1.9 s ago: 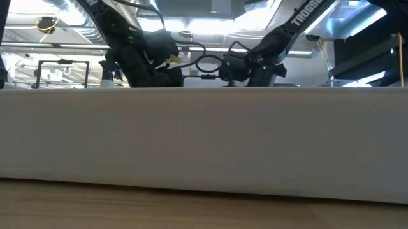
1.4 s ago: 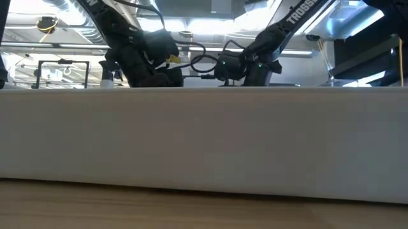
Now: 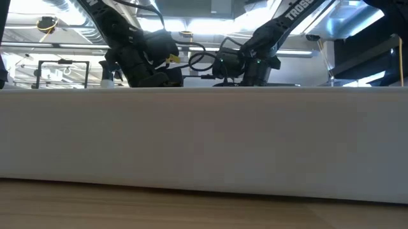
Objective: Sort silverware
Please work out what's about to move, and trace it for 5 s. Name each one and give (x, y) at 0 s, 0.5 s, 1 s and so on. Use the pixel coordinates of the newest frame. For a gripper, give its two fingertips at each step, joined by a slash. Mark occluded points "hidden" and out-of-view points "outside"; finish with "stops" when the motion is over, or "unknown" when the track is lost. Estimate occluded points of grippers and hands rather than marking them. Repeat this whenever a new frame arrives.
robot's right gripper: (236, 144)/(235, 144) (237, 142)/(236, 142) (231, 151)/(231, 151) (234, 152)/(234, 152) (236, 144)/(236, 144) (236, 140)/(236, 140) (236, 149)/(236, 150) (237, 149)/(237, 149) (240, 140)/(240, 140) (232, 135)/(232, 136) (237, 148)/(237, 148)

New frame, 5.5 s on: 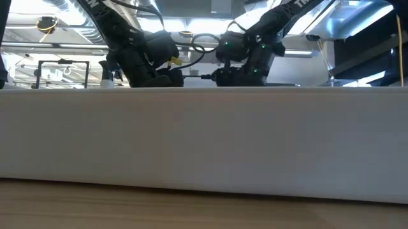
robot's left gripper: (172, 134)/(175, 130) (172, 134)/(175, 130) (172, 134)/(175, 130) (172, 134)/(175, 130) (172, 134)/(175, 130) (173, 133)/(176, 130) (188, 118)/(189, 117) (201, 120)/(201, 120) (204, 121)/(204, 121) (200, 131)/(200, 131) (199, 142)/(199, 142)
robot's right gripper: (234, 127)/(234, 127) (236, 152)/(237, 152) (237, 128)/(237, 128) (227, 134)/(227, 134) (233, 147)/(233, 147) (231, 124)/(231, 124) (227, 119)/(227, 120) (225, 108)/(226, 112) (245, 126)/(245, 129) (252, 143)/(251, 140) (245, 154)/(243, 153)

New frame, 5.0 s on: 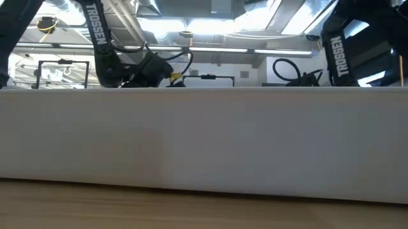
gray plastic knife: hidden hidden hidden hidden hidden hidden hidden hidden hidden (215, 65) (221, 26)
robot's left gripper: (200, 142)/(200, 142) (194, 156)/(194, 156) (190, 160)/(190, 160) (195, 152)/(195, 152) (182, 158)/(182, 158) (182, 158)/(182, 158) (186, 152)/(186, 152) (199, 96)/(199, 96) (182, 57)/(185, 54) (171, 25)/(177, 12) (174, 37)/(186, 14)
robot's right gripper: (245, 153)/(243, 152) (244, 155)/(242, 154) (243, 154)/(242, 153) (243, 154)/(242, 153) (243, 153)/(242, 153) (243, 156)/(242, 155) (244, 156)/(243, 156) (242, 144)/(242, 145) (237, 107)/(237, 109) (243, 63)/(244, 65) (241, 25)/(242, 26)

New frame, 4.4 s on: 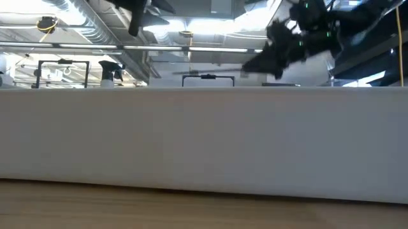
gray plastic knife: (214, 71) (220, 31) (225, 23) (229, 23) (233, 23) (234, 25) (235, 24) (235, 22) (235, 20) (234, 18) (226, 19)
robot's left gripper: (171, 25)/(177, 14) (174, 35)/(185, 13) (211, 36)/(216, 9) (222, 37)/(223, 12) (242, 29)/(243, 4) (240, 25)/outside (239, 25)/(239, 1) (238, 26)/(239, 7) (238, 18)/(238, 12) (236, 16)/(236, 16) (232, 17)/(232, 17)
robot's right gripper: (243, 69)/(243, 71) (241, 31)/(241, 32) (243, 10)/(244, 11) (243, 12)/(244, 13) (239, 20)/(240, 20) (243, 23)/(244, 23) (243, 22)/(245, 22) (243, 23)/(245, 22) (243, 21)/(245, 21) (244, 24)/(247, 24) (256, 36)/(263, 35)

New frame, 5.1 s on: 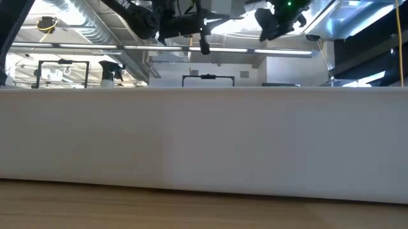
gray plastic knife: (224, 20) hidden hidden hidden (87, 31) (66, 38) (60, 44) (61, 48) (62, 50) hidden hidden
robot's left gripper: (230, 17)/(230, 17) (225, 15)/(225, 15) outside outside (86, 27)/(86, 27) (69, 44)/(69, 44) (52, 43)/(52, 43) (55, 49)/(55, 49) (70, 60)/(56, 50) (79, 63)/(58, 45) (170, 68)/(167, 66)
robot's right gripper: (260, 40)/(267, 39) (279, 62)/(284, 60) (274, 63)/(277, 63) (279, 73)/(278, 74) (289, 98)/(287, 98) (304, 114)/(302, 114) (303, 114)/(301, 114) (303, 114)/(302, 114) (303, 114)/(302, 114) (303, 113)/(302, 114) (273, 89)/(273, 95)

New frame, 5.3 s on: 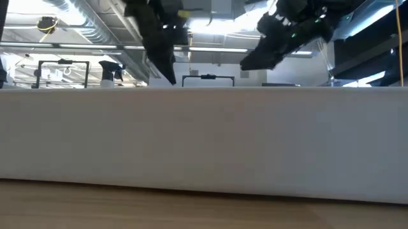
robot's left gripper: (174, 85)/(174, 83) (164, 115)/(162, 115) (180, 118)/(180, 117) (179, 104)/(182, 102) (173, 105)/(175, 102) (170, 119)/(171, 119) (164, 128)/(164, 127) (164, 133)/(164, 129) (167, 135)/(172, 130) (168, 118)/(175, 112) (136, 129)/(149, 127)
robot's right gripper: (241, 64)/(242, 69) (215, 109)/(219, 112) (222, 130)/(222, 130) (227, 135)/(227, 135) (216, 142)/(216, 142) (217, 144)/(217, 144) (217, 144)/(217, 144) (216, 144)/(216, 144) stops

